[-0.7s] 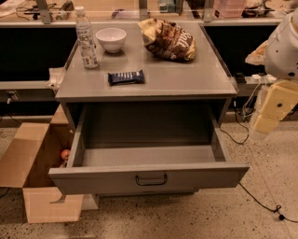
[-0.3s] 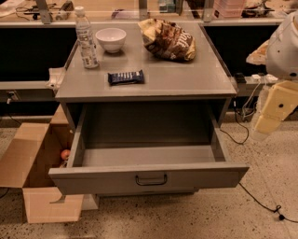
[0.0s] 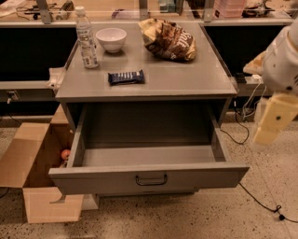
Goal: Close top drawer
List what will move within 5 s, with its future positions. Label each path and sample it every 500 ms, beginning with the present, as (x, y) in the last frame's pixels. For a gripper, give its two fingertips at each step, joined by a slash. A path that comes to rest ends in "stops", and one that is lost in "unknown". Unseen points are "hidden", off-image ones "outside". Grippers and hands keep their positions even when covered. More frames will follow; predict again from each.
grey top drawer: (149, 149) (149, 149) (149, 149) (149, 149) (149, 149) (149, 149) (149, 147) (149, 144) (149, 141) (149, 141) (149, 138)
robot gripper with yellow fingers: (244, 70)/(258, 148) (228, 114)/(251, 196) (220, 149)/(241, 216) (215, 178)/(230, 222) (217, 198)/(220, 211) (214, 195)/(216, 207) (208, 191)/(210, 202) (201, 186)/(203, 196) (194, 182)/(196, 190) (194, 182)/(196, 190) (193, 170)/(203, 204)

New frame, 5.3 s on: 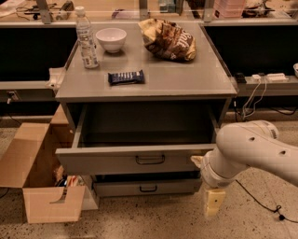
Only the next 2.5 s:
grey top drawer: (149, 135) (149, 133) (149, 131) (149, 130) (149, 127) (149, 127)
robot gripper with yellow fingers: (191, 158)/(209, 218) (190, 161)/(205, 211) (187, 159)/(197, 192) (184, 154)/(188, 167) (183, 152)/(185, 159) (183, 152)/(185, 159)

